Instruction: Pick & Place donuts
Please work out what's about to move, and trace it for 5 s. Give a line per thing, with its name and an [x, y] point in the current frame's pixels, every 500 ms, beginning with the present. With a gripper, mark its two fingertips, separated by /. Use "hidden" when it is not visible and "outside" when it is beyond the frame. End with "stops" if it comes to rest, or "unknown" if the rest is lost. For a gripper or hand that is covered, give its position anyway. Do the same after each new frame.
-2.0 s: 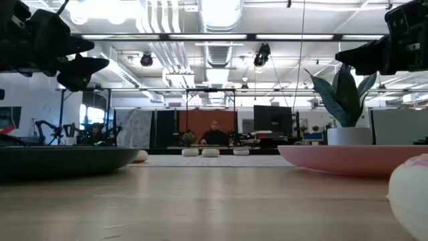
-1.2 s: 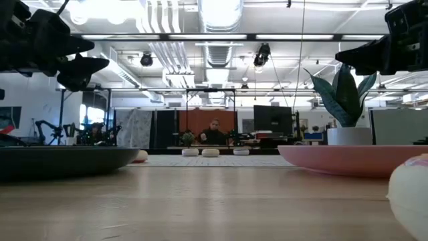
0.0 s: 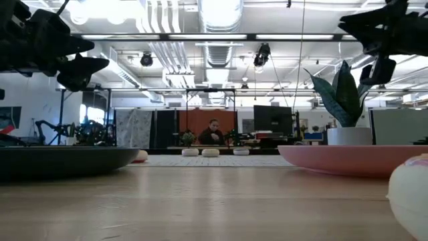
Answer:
large green-iced donut: hidden hidden hidden hidden hidden hidden [402, 111] [399, 141] [397, 153] stops
robot's left gripper: [106, 67]/[94, 54] [106, 67]/[94, 54] [106, 67]/[94, 54] [106, 67]/[94, 54] [106, 67]/[94, 54] [106, 67]/[94, 54] [106, 67]/[94, 54] [106, 67]/[94, 54] [106, 67]/[101, 44] [114, 56]/[112, 35] [93, 67]/[90, 41]
robot's right gripper: [337, 23]/[337, 25] [413, 73]/[414, 76] outside outside outside outside [398, 131]/[398, 133] [404, 125]/[403, 141] [392, 118]/[391, 131] stops

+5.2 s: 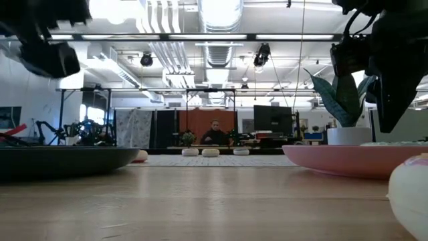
large cream donut: hidden hidden hidden hidden [196, 70] [328, 90] [358, 134] [360, 141] stops
robot's left gripper: [59, 70]/[38, 40] outside outside outside [225, 79]/[225, 79] [337, 93]/[337, 92] [354, 135]/[354, 135] [322, 124]/[333, 120] [260, 89]/[260, 79] [172, 88]/[170, 76] [120, 84]/[115, 77]
robot's right gripper: [389, 123]/[387, 133] [400, 135]/[394, 143] [415, 138]/[400, 144] [408, 126]/[391, 133] [373, 67]/[366, 81] [369, 69]/[364, 79] [386, 69]/[382, 78] [384, 70]/[380, 79] [390, 74]/[379, 83] [380, 60]/[360, 78] [424, 22]/[388, 69]

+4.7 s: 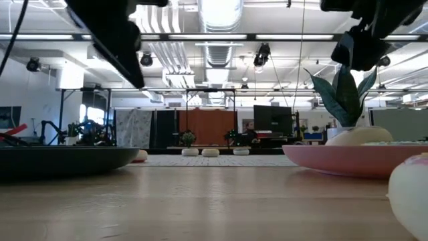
large green-iced donut: [397, 153] [397, 153] [397, 153] [397, 153] [397, 153] [400, 153] [406, 153] stops
large pink-drizzled donut: [420, 198] [420, 198] [420, 198] [418, 197] [386, 155] [341, 104] [344, 131] [344, 141] stops
pink plate: [374, 161] [374, 161] [374, 161] [374, 161] [374, 161] [376, 161] [381, 160] stops
robot's left gripper: [140, 85]/[137, 75] [110, 86]/[101, 80] [109, 90]/[98, 85] [113, 88]/[102, 85] [112, 88]/[102, 85] [115, 89]/[107, 84] [112, 91]/[107, 85] [89, 93]/[96, 92] [78, 131]/[86, 132] [62, 149]/[67, 150] [61, 158]/[65, 159]
robot's right gripper: [378, 42]/[358, 70] outside/[418, 82] outside/[426, 152] outside [395, 125]/[393, 126] [328, 121]/[328, 122] [326, 117]/[329, 122] [328, 99]/[332, 104] [331, 99]/[336, 105] stops

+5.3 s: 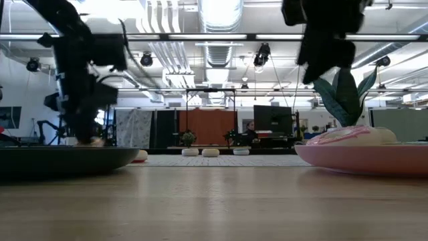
small orange donut: [90, 144] [162, 49] [181, 23] [195, 13] [184, 27] [163, 51] [142, 75] [92, 130] [90, 147] hidden hidden
robot's left gripper: [86, 144]/[86, 144] [163, 44]/[163, 44] [179, 21]/[179, 21] [193, 14]/[193, 14] [194, 15]/[196, 13] [163, 31]/[168, 20] [65, 64]/[70, 49] [13, 49]/[18, 30] [13, 50]/[17, 32] [17, 51]/[21, 34] [47, 61]/[53, 46]
robot's right gripper: [299, 68]/[304, 84] [231, 18]/[238, 40] [199, 3]/[208, 13] [191, 8]/[202, 18] [196, 17]/[200, 21] [199, 26]/[200, 26] [143, 77]/[143, 77] [95, 128]/[96, 127] [98, 159]/[103, 154] [83, 114]/[95, 113] [138, 111]/[150, 117]

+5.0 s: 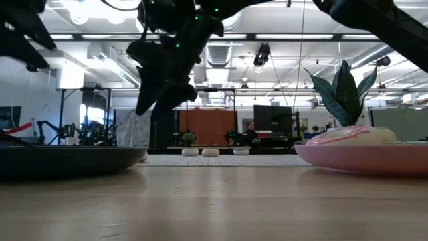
small red-iced donut: [136, 156] [136, 156] [136, 156] [142, 128] [149, 100] [158, 74] [175, 58] [181, 47] [180, 49] [178, 62] [139, 104]
robot's left gripper: [47, 61]/[53, 46] [99, 119]/[110, 110] [120, 136]/[129, 127] [131, 155]/[139, 150] [146, 149]/[147, 149] [160, 78]/[160, 78] [177, 66]/[177, 66] [182, 56]/[182, 56] [180, 62]/[182, 55] [158, 67]/[162, 53] [123, 5]/outside
robot's right gripper: [138, 111]/[150, 117] [174, 93]/[181, 99] [197, 102]/[204, 106] [212, 102]/[219, 106] [217, 96]/[224, 101] [189, 51]/[184, 51] [182, 43]/[176, 40] [182, 48]/[177, 45] [182, 51]/[181, 51] [187, 58]/[188, 59] [147, 109]/[147, 110]

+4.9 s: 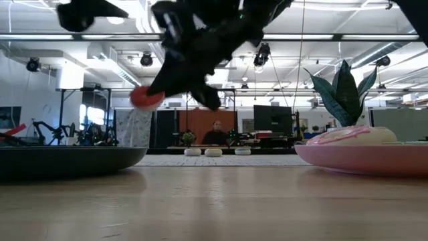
small red-iced donut: [147, 98] [106, 127] [108, 142] [120, 148] [143, 149] hidden hidden hidden hidden hidden hidden
dark plate: [58, 163] [58, 163] [58, 163] [61, 163] [80, 162] stops
robot's left gripper: [131, 14]/outside outside outside outside outside outside [115, 31]/[121, 16] [133, 48]/[140, 35] [137, 48]/[144, 36] [139, 56]/[147, 45] [152, 88]/[160, 79]
robot's right gripper: [150, 96]/[150, 96] [108, 123]/[109, 124] [110, 141]/[111, 141] [122, 147]/[132, 152] [138, 139]/[152, 145] [159, 125]/[169, 126] [202, 95]/[209, 95] [214, 111]/[222, 113] [220, 136]/[227, 138] [218, 140]/[224, 142] [217, 100]/[221, 104]

